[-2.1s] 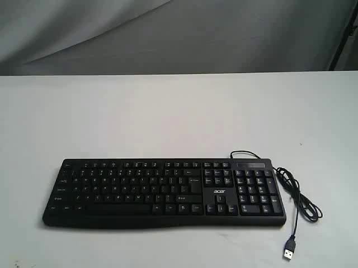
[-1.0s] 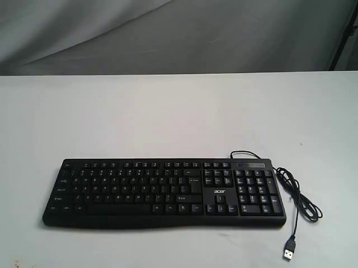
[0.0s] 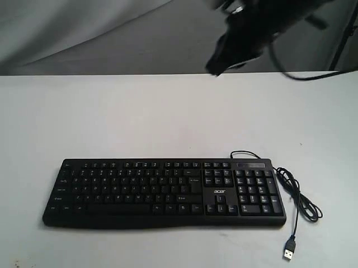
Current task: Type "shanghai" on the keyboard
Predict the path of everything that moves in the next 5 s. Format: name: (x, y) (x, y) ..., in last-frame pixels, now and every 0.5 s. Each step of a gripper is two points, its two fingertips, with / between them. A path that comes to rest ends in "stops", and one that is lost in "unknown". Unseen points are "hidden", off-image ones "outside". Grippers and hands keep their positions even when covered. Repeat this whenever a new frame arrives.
robot's right gripper: (210, 70)/(210, 70) (103, 160)/(103, 160) (79, 172)/(79, 172) (75, 188)/(75, 188) (79, 189)/(79, 189) (81, 189)/(81, 189) (126, 183)/(126, 183) (121, 184)/(121, 184) (121, 187)/(121, 187) (69, 175)/(69, 175) (69, 187)/(69, 187)

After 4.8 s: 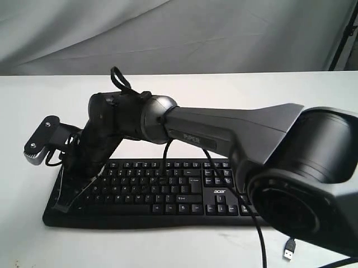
robot's right gripper: (68, 187)/(68, 187) (70, 189)/(70, 189) (75, 176)/(75, 176) (120, 192)/(120, 192) (120, 193)/(120, 193) (123, 193)/(123, 193) (125, 196)/(125, 196) (118, 181)/(118, 181) (111, 187)/(111, 187) (111, 191)/(111, 191) (114, 180)/(114, 180)

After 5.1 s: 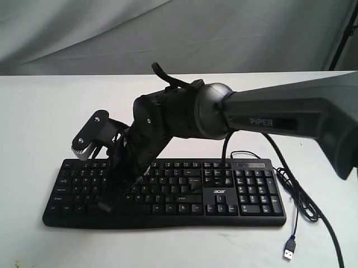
robot's right gripper: (116, 182)/(116, 182) (121, 184)/(121, 184) (121, 187)/(121, 187) (112, 175)/(112, 175) (68, 179)/(68, 179) (70, 189)/(70, 189) (77, 174)/(77, 174) (133, 176)/(133, 176) (138, 174)/(138, 174) (139, 178)/(139, 178) (140, 180)/(140, 180)

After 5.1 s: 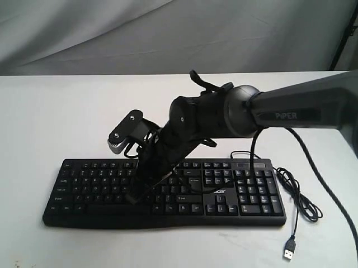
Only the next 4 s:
robot's right gripper: (140, 180)/(140, 180) (135, 149)/(135, 149) (140, 60)/(140, 60) outside outside outside outside stops

